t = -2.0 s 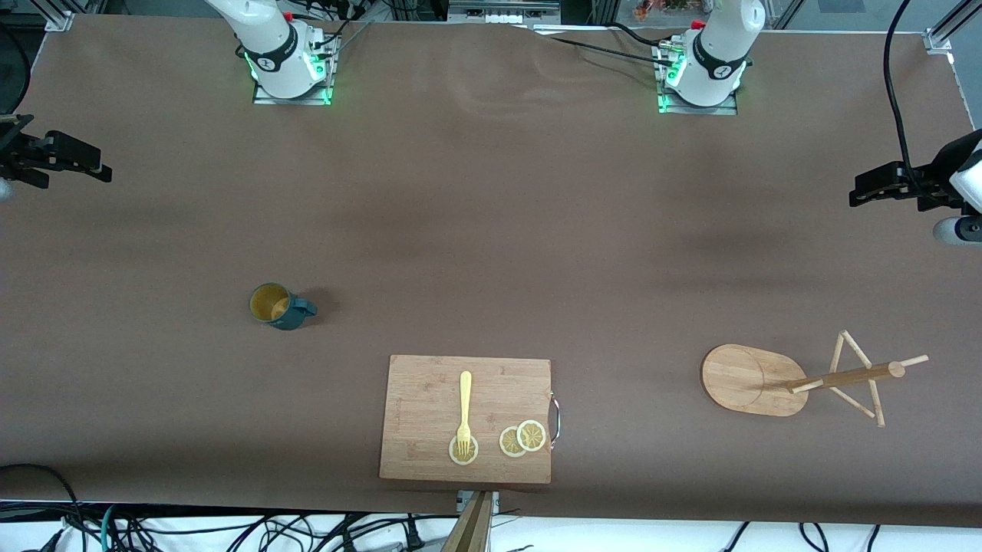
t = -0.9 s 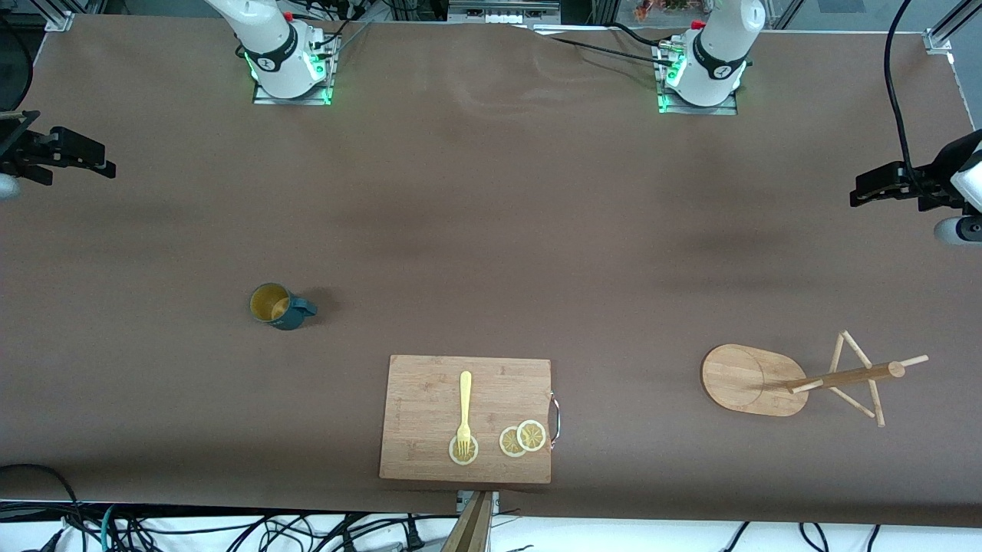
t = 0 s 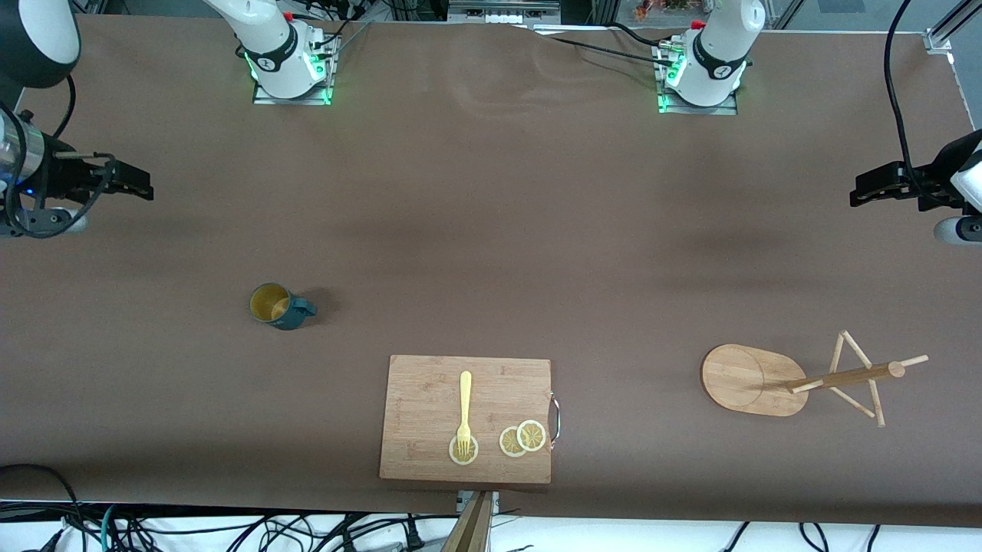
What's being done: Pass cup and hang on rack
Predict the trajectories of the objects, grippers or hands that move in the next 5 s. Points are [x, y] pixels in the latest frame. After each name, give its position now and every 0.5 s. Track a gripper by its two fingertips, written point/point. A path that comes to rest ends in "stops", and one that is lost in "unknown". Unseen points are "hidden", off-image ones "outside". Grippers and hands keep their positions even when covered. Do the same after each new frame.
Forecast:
teal mug with yellow interior: [279, 307] [279, 307] [279, 307] [279, 307] [282, 307] [340, 297] [434, 283] [505, 279] stops
robot's right gripper: [90, 199]/[149, 196] [138, 261]/[191, 259] [195, 299]/[237, 298] [222, 302]/[256, 304] [249, 305]/[257, 306] [297, 300]/[299, 300] [425, 271]/[427, 271] [480, 273]/[481, 274] stops

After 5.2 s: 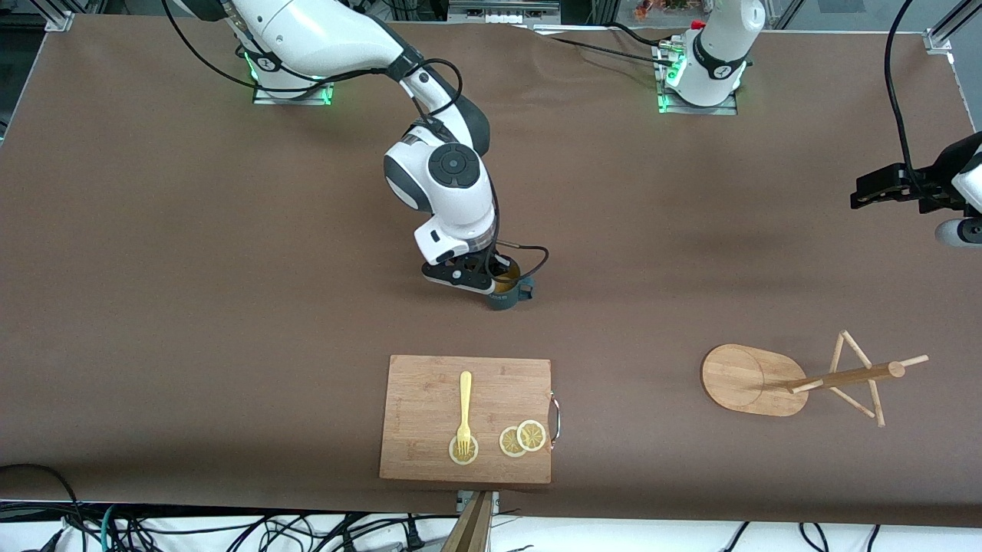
robot's left gripper: [854, 202]/[916, 206] [854, 202]/[916, 206] [854, 202]/[916, 206] [850, 207]/[912, 210] [840, 211]/[900, 215] [785, 233]/[833, 253] [740, 263]/[779, 295] [667, 288]/[689, 333] [633, 307]/[636, 355] [593, 309]/[585, 352] [563, 309]/[551, 348]
robot's right gripper: [480, 279]/[482, 279] [473, 277]/[489, 281] [453, 272]/[494, 283] [431, 277]/[475, 291] [326, 270]/[378, 277] [171, 273]/[233, 267] [40, 228]/[101, 217] [30, 219]/[90, 209] [50, 189]/[109, 187] [48, 191]/[110, 194] [49, 196]/[110, 199]

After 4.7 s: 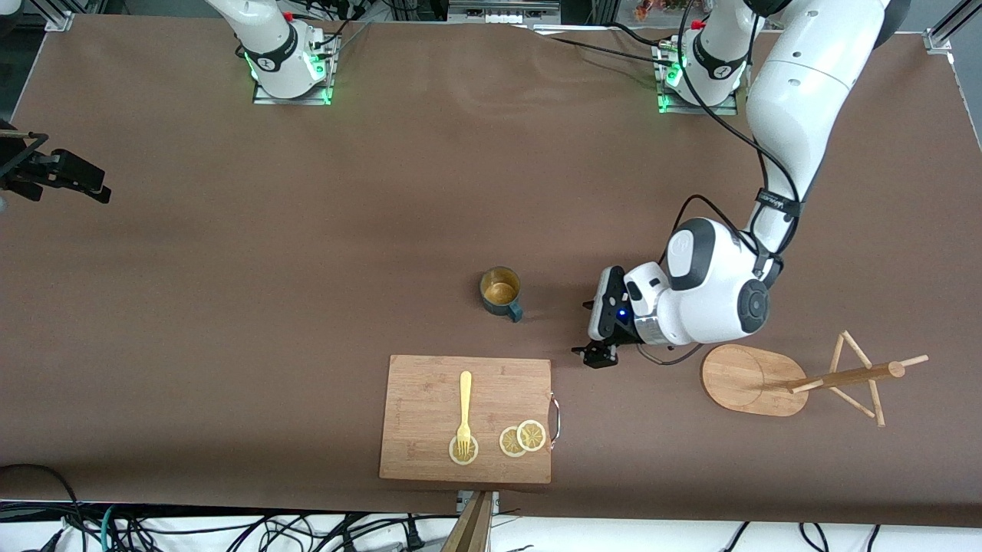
robot's left gripper: [584, 309]/[574, 350] [549, 304]/[535, 342] [536, 297]/[522, 335] [525, 290]/[510, 327] [524, 291]/[512, 329] [524, 293]/[513, 327] [525, 297]/[517, 322] [523, 292]/[513, 323] [515, 294]/[508, 314] [513, 301]/[510, 309] [524, 303]/[521, 312]

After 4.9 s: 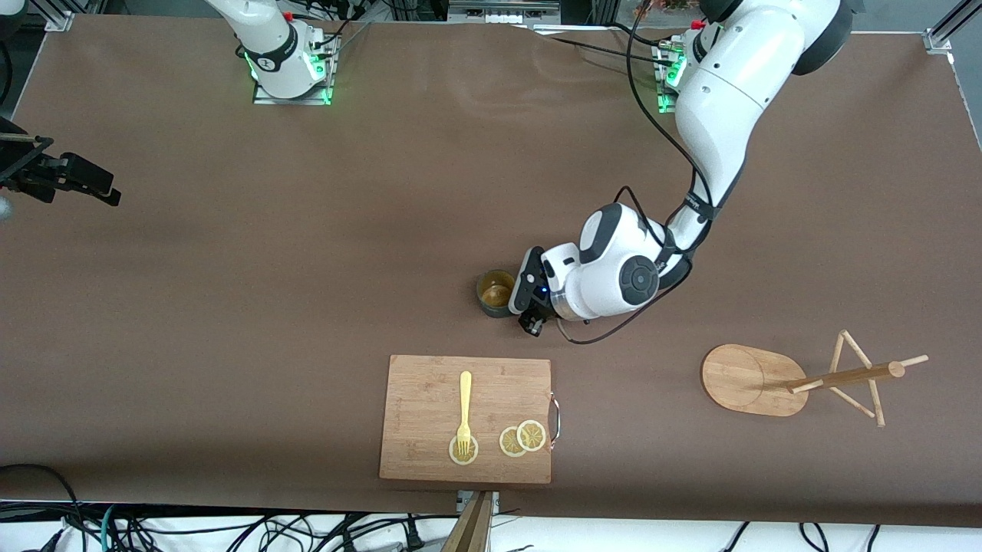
teal mug with yellow interior: [497, 294] [552, 275] [615, 250] [695, 227] [769, 231] [812, 243] [809, 255] [805, 268] [808, 283] [819, 296] [828, 309]
robot's left gripper: [520, 303]/[517, 312] [565, 291]/[563, 301] [643, 246]/[642, 257] [722, 213]/[723, 223] [795, 213]/[795, 219] [839, 219]/[835, 222] [821, 229]/[816, 231] [828, 240]/[821, 241] [820, 258]/[813, 259] [830, 271]/[823, 272] [836, 281]/[829, 282]
robot's right gripper: [54, 197]/[115, 200] [55, 197]/[115, 200] [56, 197]/[116, 200] [65, 195]/[125, 197] [68, 195]/[128, 197] [79, 196]/[139, 196] stops

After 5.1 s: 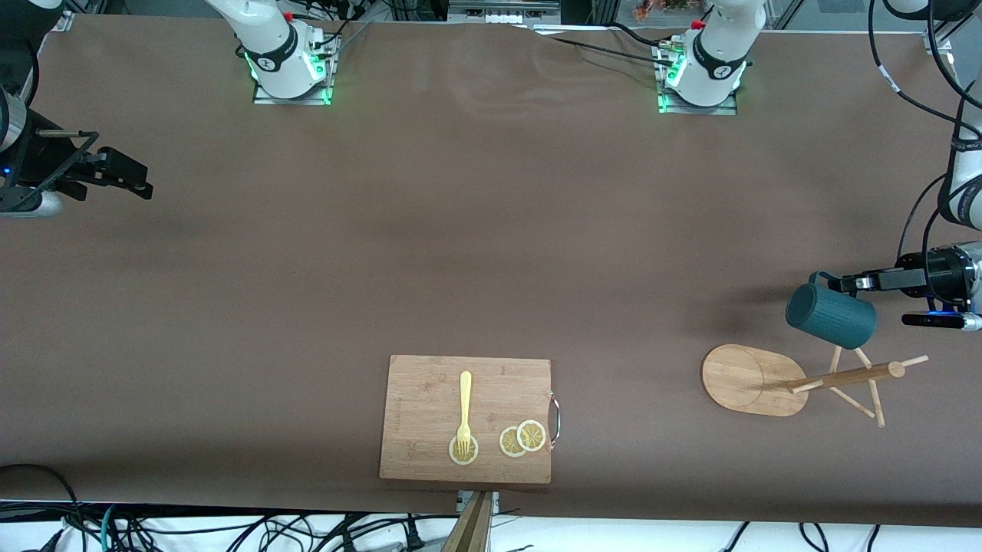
teal mug with yellow interior: [830, 313] [833, 323] [835, 333] stops
robot's left gripper: [838, 285]/[830, 286] [848, 300]/[840, 300] [842, 308]/[834, 308] [839, 312]/[831, 312] [852, 315]/[823, 314] [860, 314]/[820, 314] [863, 312]/[822, 311] [857, 291]/[819, 291] [858, 262]/[824, 265] [878, 221]/[852, 229] [876, 207]/[864, 216]

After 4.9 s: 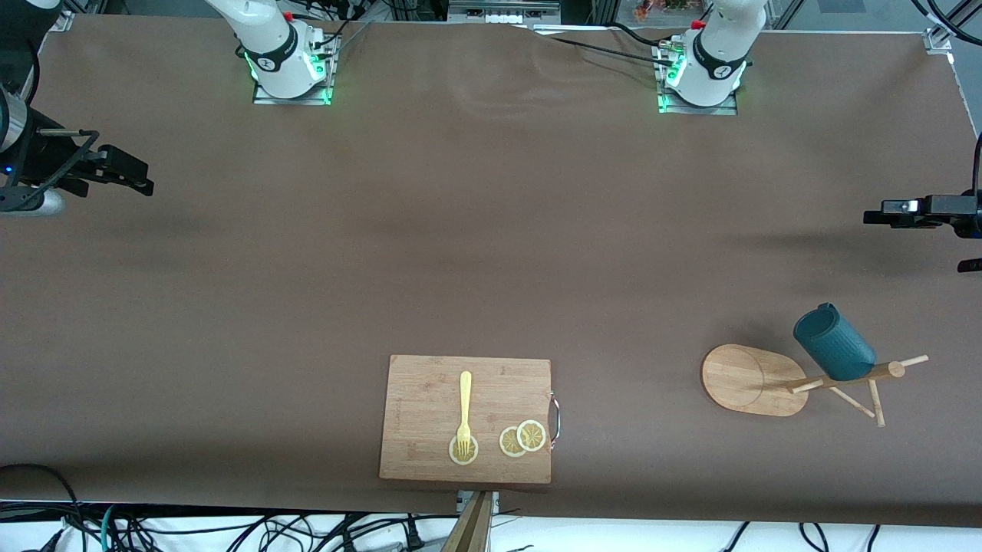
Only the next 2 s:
robot's left gripper: [880, 207]/[864, 216] [851, 220]/[873, 230] [875, 231]/[929, 244] [902, 190]/[969, 199] [851, 170]/[914, 170]

